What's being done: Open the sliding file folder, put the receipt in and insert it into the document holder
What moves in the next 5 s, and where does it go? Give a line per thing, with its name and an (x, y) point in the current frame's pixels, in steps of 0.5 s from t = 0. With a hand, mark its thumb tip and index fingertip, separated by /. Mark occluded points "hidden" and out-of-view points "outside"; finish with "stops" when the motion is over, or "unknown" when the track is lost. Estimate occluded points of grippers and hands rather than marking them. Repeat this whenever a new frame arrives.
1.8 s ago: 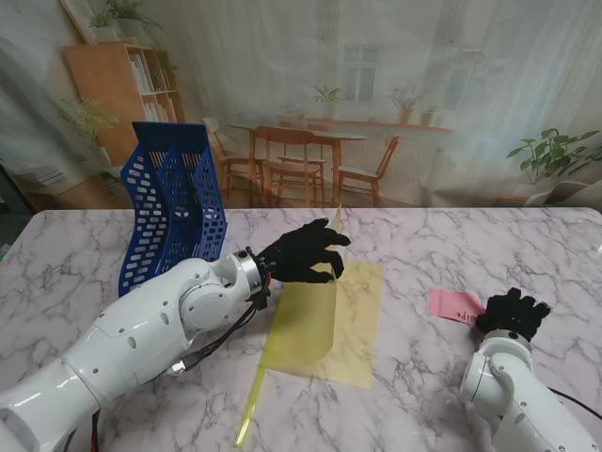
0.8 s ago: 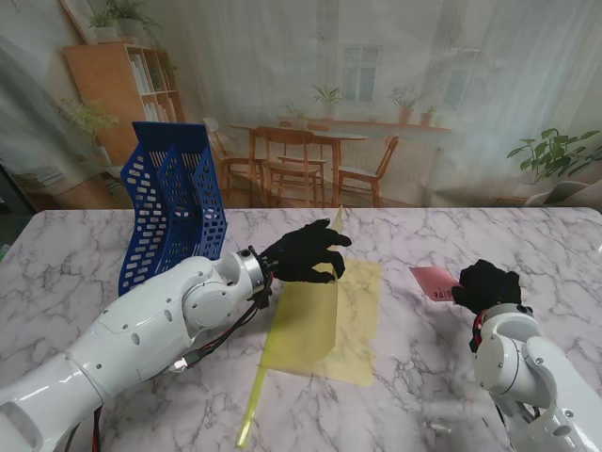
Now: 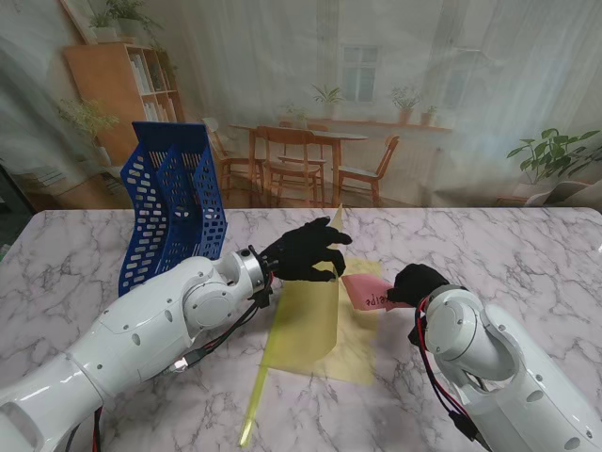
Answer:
yellow translucent sliding file folder: (324, 317) (326, 319) (330, 321) (333, 322) (335, 322) stops
pink paper receipt: (377, 293) (362, 296) (352, 299) (351, 302) (344, 299) (345, 300) (344, 300) (340, 301) (352, 301) stops
left robot hand: (334, 278)/(340, 273) (336, 278)/(342, 274) (339, 279)/(345, 275) (342, 280)/(349, 276) (347, 280)/(355, 275) stops
right robot hand: (388, 295)/(397, 282) (371, 297)/(380, 285) (359, 300)/(368, 289) (356, 303)/(364, 290) (350, 300)/(353, 285) (351, 302)/(357, 288) (348, 305)/(356, 293) (345, 308)/(354, 295) (352, 304)/(362, 293) (354, 300)/(364, 290) (354, 299)/(364, 289)

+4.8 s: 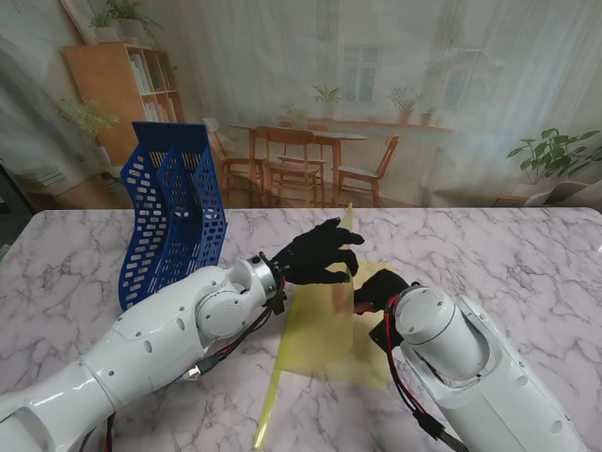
pink paper receipt: (358, 299) (359, 302) (383, 304) (377, 304) (382, 308) (379, 310) (368, 315) (352, 318) (344, 317) (339, 312) (337, 309)
right robot hand: (354, 298)/(364, 288) (358, 301)/(368, 291) (378, 301)/(390, 289) (373, 303)/(384, 291) (388, 307)/(401, 293) (396, 311)/(407, 292) (389, 315)/(398, 294) (371, 319)/(379, 296) (364, 318)/(367, 293) (361, 313)/(365, 291) (359, 313)/(367, 289)

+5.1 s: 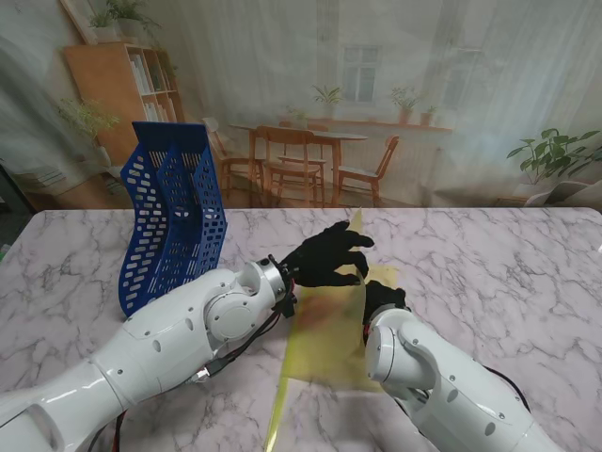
yellow translucent sliding file folder: (343, 325) (343, 325) (345, 324) (348, 323) (350, 321) (357, 317) (358, 310) stops
pink paper receipt: (337, 309) (338, 314) (339, 315) (341, 316) (342, 315) (347, 312) (349, 306) (341, 308) (339, 316) stops
left robot hand: (359, 281)/(365, 276) (359, 282)/(365, 278) (359, 282)/(364, 278) (357, 280)/(361, 276) (352, 275)/(356, 271) (350, 268)/(354, 264) (353, 265)/(357, 261) (357, 268)/(362, 263) (359, 272)/(364, 266) (361, 275)/(365, 269) (363, 278)/(367, 273)
right robot hand: (359, 313)/(367, 289) (360, 308)/(368, 290) (366, 298)/(375, 282) (380, 290)/(393, 272) (389, 281)/(412, 270) (388, 281)/(411, 276) (388, 275)/(412, 279) (385, 268)/(400, 287) (380, 267)/(387, 286) (378, 260)/(394, 262) (379, 256)/(387, 267)

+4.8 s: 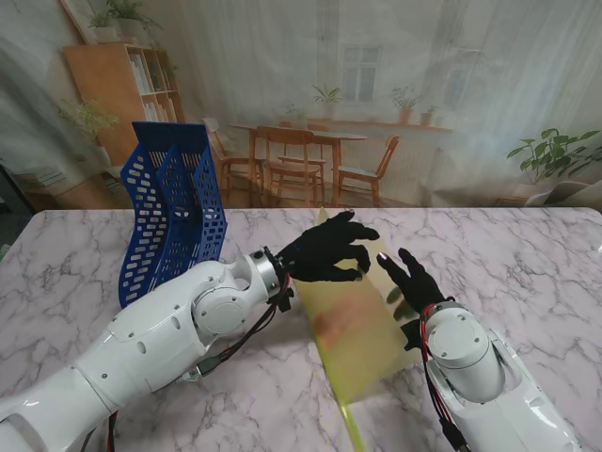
yellow translucent sliding file folder: (357, 310) (354, 314) (353, 315) (353, 318) (357, 311) (368, 289) (381, 258) (384, 244) (382, 237) (380, 230) (386, 228)
pink paper receipt: (346, 317) (339, 319) (335, 319) (335, 321) (341, 315) (353, 293) (365, 265) (367, 253) (366, 248) (365, 243) (367, 242)
left robot hand: (362, 277)/(366, 271) (364, 280)/(368, 275) (367, 280)/(371, 274) (372, 281)/(374, 276) (376, 278)/(390, 259) (349, 275)/(359, 251) (326, 294)/(323, 280) (325, 293)/(318, 285) (332, 280)/(323, 273) (339, 267)/(328, 261) (343, 257)/(331, 253)
right robot hand: (379, 255)/(401, 250) (378, 258)/(375, 282) (369, 276)/(378, 277) (369, 303)/(385, 281) (374, 303)/(389, 277) (386, 287)/(402, 261) (404, 268)/(420, 240) (410, 262)/(424, 235) (411, 262)/(423, 238) (413, 262)/(422, 240) (411, 265)/(423, 246)

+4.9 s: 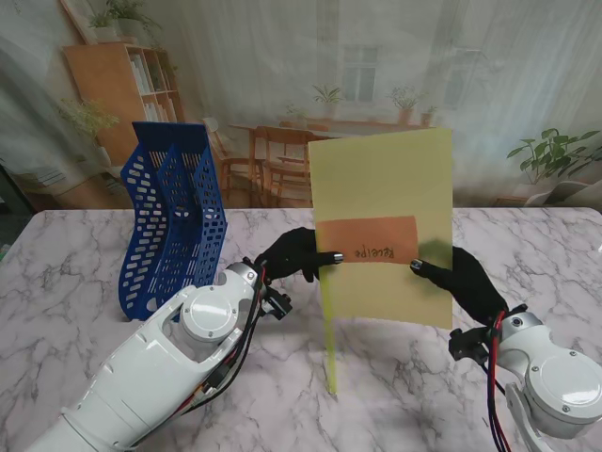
yellow translucent sliding file folder: (385, 227) (393, 237) (395, 240) (399, 232) (409, 223) (414, 221) (415, 223) (408, 230) (404, 237) (406, 234) (406, 229)
pink paper receipt: (367, 241) (371, 249) (372, 251) (374, 245) (382, 237) (386, 236) (386, 238) (383, 245) (381, 251) (381, 248) (383, 242)
left robot hand: (343, 257)/(331, 253) (343, 259)/(333, 253) (345, 261)/(334, 254) (345, 258)/(334, 249) (338, 267)/(334, 248) (333, 277)/(333, 257) (331, 280)/(331, 264) (332, 276)/(332, 257) (333, 268)/(334, 248) (334, 260)/(333, 241) (336, 265)/(333, 249)
right robot hand: (411, 265)/(422, 246) (409, 268)/(425, 247) (403, 268)/(425, 241) (405, 259)/(431, 233) (412, 251)/(440, 226) (417, 250)/(443, 225) (418, 253)/(445, 226) (414, 258)/(440, 231) (409, 265)/(435, 236) (409, 264)/(436, 237) (414, 258)/(439, 233)

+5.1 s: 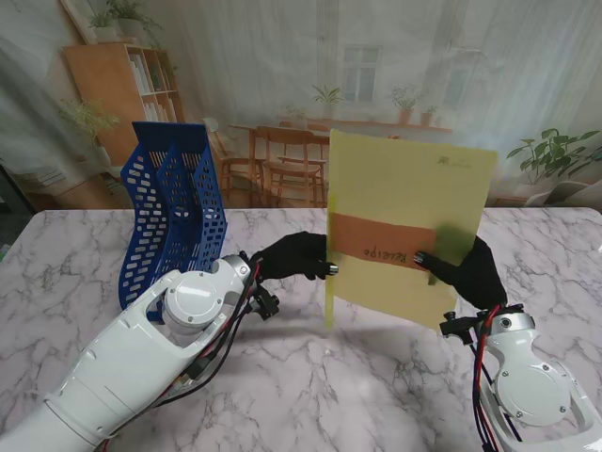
yellow translucent sliding file folder: (405, 228) (409, 222) (405, 229) (402, 232) (397, 240) (390, 255) (386, 260) (377, 258) (376, 249) (375, 244) (375, 242)
pink paper receipt: (383, 241) (386, 239) (380, 244) (378, 246) (373, 253) (369, 266) (367, 272) (365, 268) (367, 262) (367, 257) (366, 256)
left robot hand: (338, 269)/(334, 253) (338, 284)/(335, 268) (332, 280)/(329, 263) (330, 271)/(328, 255) (329, 272)/(327, 255) (330, 263)/(328, 247) (329, 256)/(327, 241) (330, 260)/(322, 245) (330, 277)/(325, 262) (333, 293)/(331, 279) (343, 297)/(337, 284)
right robot hand: (415, 257)/(439, 232) (417, 255)/(442, 229) (411, 266)/(435, 236) (409, 267)/(434, 239) (405, 276)/(429, 247) (402, 289)/(423, 259) (402, 297)/(420, 267) (404, 283)/(417, 257) (408, 269)/(420, 245) (409, 263)/(422, 239) (408, 263)/(422, 238)

